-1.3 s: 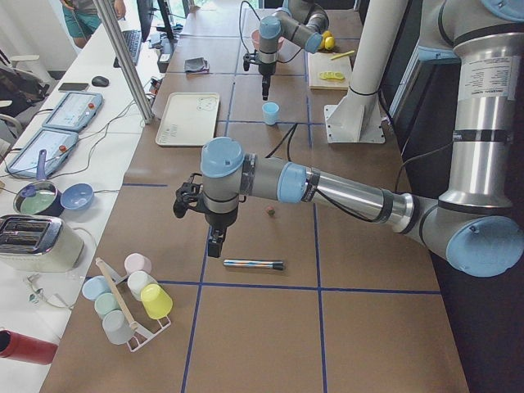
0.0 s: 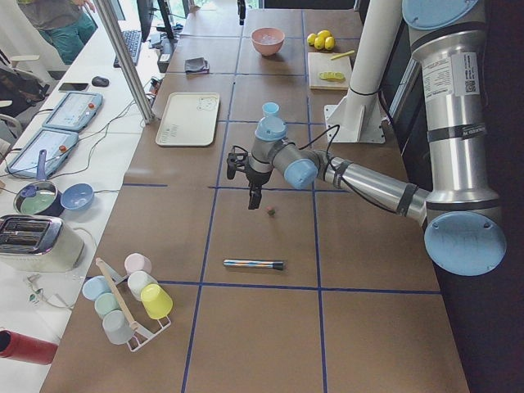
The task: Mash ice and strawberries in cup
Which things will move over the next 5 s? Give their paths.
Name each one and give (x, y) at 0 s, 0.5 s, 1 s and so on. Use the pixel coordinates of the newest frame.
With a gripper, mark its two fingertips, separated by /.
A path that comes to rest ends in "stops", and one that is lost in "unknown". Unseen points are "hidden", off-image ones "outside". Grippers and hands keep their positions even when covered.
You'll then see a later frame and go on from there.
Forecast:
small red strawberry: (271, 211) (271, 211) (271, 211) (271, 211) (271, 211) (271, 211) (270, 193) (269, 168) (267, 143) (265, 120) (265, 103)
robot's left gripper: (250, 208)/(251, 188) (260, 210)/(260, 191) (265, 216)/(265, 198) (269, 216)/(268, 199) (269, 216)/(268, 202) (269, 216)/(269, 204) (268, 214)/(268, 207) (273, 201)/(272, 194) (267, 157)/(267, 151) (265, 115)/(264, 110) (263, 105)/(262, 100)
robot's right gripper: (239, 25)/(238, 15) (244, 7)/outside (248, 6)/outside (248, 6)/outside (248, 6)/outside (247, 6)/outside (247, 6)/outside (248, 6)/outside (251, 5)/outside (258, 2)/outside (260, 4)/outside

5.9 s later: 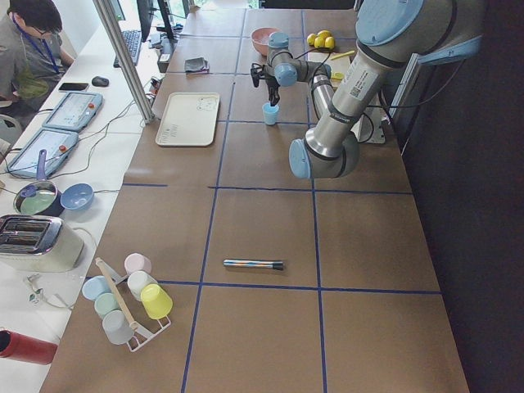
robot's left gripper: (272, 106)/(271, 101) (271, 106)/(269, 101) (270, 106)/(268, 99) (268, 107)/(265, 93) (258, 114)/(257, 99) (243, 141)/(246, 126) (236, 183)/(242, 164) (233, 224)/(240, 203) (229, 259)/(235, 237) (230, 276)/(234, 252) (231, 276)/(234, 253)

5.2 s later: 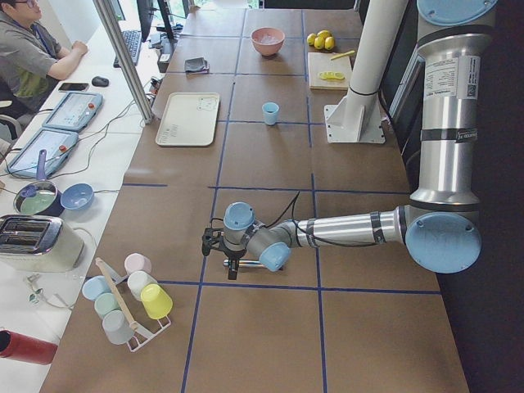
steel muddler with black tip: (254, 264) (254, 264) (254, 264) (253, 261) (251, 253) (249, 246) (242, 182) (236, 118) (247, 91) (265, 75) (274, 67)
robot's left gripper: (232, 275)/(235, 252) (236, 273)/(239, 251) (237, 273)/(240, 250) (239, 274)/(242, 253) (240, 268)/(241, 259) (235, 247)/(236, 240) (220, 186)/(223, 179) (215, 115)/(219, 109) (232, 69)/(235, 63) (252, 56)/(255, 50) (265, 60)/(268, 55)

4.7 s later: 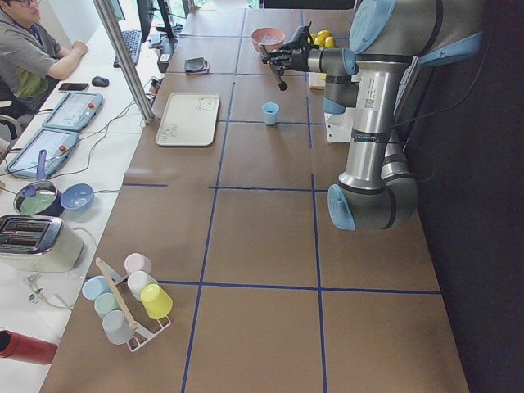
steel muddler with black tip: (273, 68) (275, 67) (271, 72) (267, 77) (262, 83) (261, 87) stops
robot's left gripper: (262, 60)/(265, 54) (265, 59)/(268, 54) (262, 69)/(265, 64) (260, 71)/(264, 66) (253, 76)/(257, 71) (252, 79)/(255, 74) (253, 82)/(257, 78) (255, 84)/(258, 80) (255, 88)/(258, 83) (255, 88)/(258, 84) (256, 76)/(259, 72)

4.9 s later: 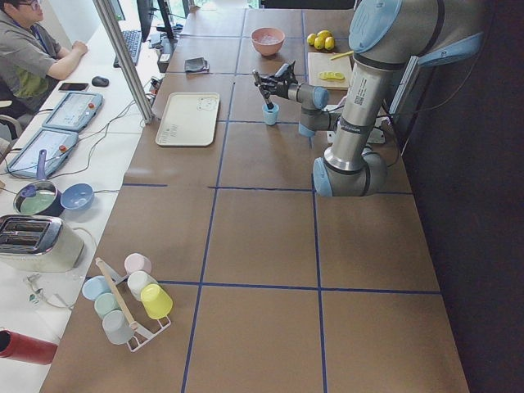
steel muddler with black tip: (264, 91) (254, 89) (243, 88) (236, 104) (236, 139) (242, 177) (249, 215) (252, 242) (254, 257) (254, 263) (254, 265)
robot's left gripper: (255, 82)/(259, 78) (254, 62)/(258, 58) (237, 66)/(242, 62) (221, 95)/(225, 90) (223, 137)/(226, 131) (228, 180)/(229, 173) (237, 219)/(237, 212) (240, 245)/(241, 238) (241, 262)/(242, 254) (240, 268)/(241, 260) (239, 276)/(242, 256)

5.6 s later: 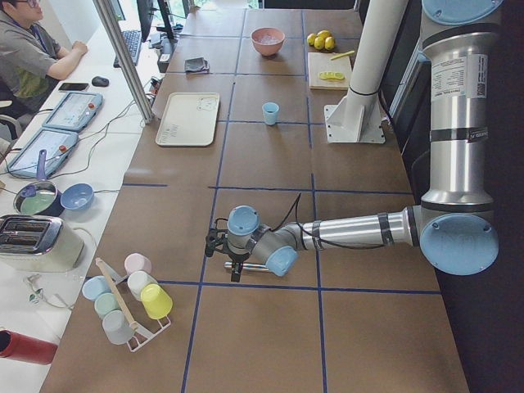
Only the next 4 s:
robot's left gripper: (236, 276)/(240, 252) (222, 277)/(230, 252) (224, 285)/(232, 257) (227, 297)/(232, 266) (227, 298)/(232, 267) (228, 298)/(232, 267) (231, 299)/(235, 267) stops

